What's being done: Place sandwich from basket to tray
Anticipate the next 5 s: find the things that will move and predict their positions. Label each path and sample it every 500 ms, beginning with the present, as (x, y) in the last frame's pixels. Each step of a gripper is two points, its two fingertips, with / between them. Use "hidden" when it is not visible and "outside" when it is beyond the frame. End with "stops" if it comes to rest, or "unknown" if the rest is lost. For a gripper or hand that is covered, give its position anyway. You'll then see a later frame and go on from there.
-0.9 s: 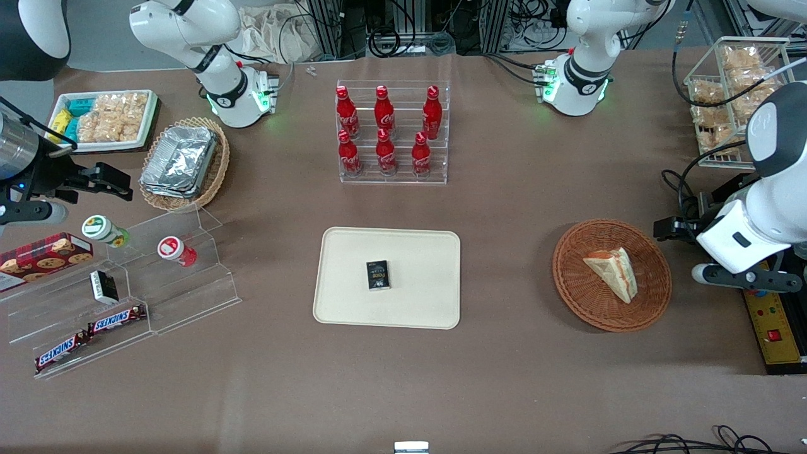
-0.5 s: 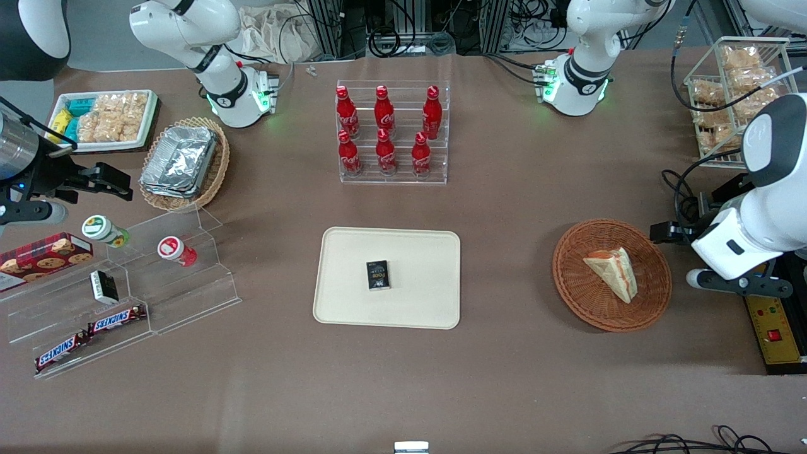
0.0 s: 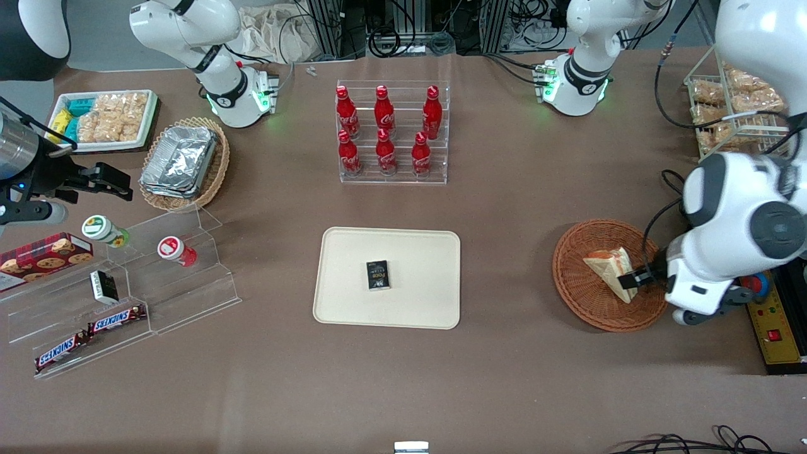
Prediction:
triangular sandwich: (614, 272) (614, 272) (614, 273) (619, 275) (612, 280) (543, 279) hidden hidden (439, 288) stops
gripper: (626, 287)/(662, 270) (618, 283)/(645, 261) (608, 286)/(632, 263) (615, 286)/(625, 274) (627, 286)/(633, 281) (509, 279)/(517, 277) (443, 289)/(450, 288) (434, 287)/(454, 284) (506, 292)/(545, 278) (582, 280)/(625, 267) (613, 262)/(658, 250)

